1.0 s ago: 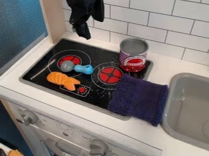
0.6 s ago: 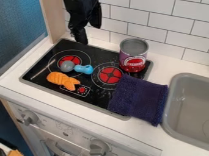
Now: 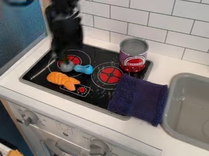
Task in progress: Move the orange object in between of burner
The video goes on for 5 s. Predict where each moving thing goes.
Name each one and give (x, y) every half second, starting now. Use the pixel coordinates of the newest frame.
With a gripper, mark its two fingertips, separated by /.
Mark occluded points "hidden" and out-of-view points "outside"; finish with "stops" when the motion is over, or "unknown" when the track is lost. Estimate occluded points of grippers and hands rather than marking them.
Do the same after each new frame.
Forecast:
orange toy shrimp: (63, 80) (63, 80) (63, 80) (63, 81) (61, 78) (56, 68) (56, 60) (72, 77) (86, 86) (91, 85) (92, 84)
black robot gripper: (66, 62)/(78, 47) (45, 78)/(60, 62) (51, 90)/(67, 72) (55, 90)/(65, 75) (55, 86)/(62, 73) (50, 75)/(59, 65) (49, 62)/(62, 57) (66, 76)/(80, 74) (80, 84)/(93, 84) (83, 85)/(101, 86) (82, 84)/(105, 83)

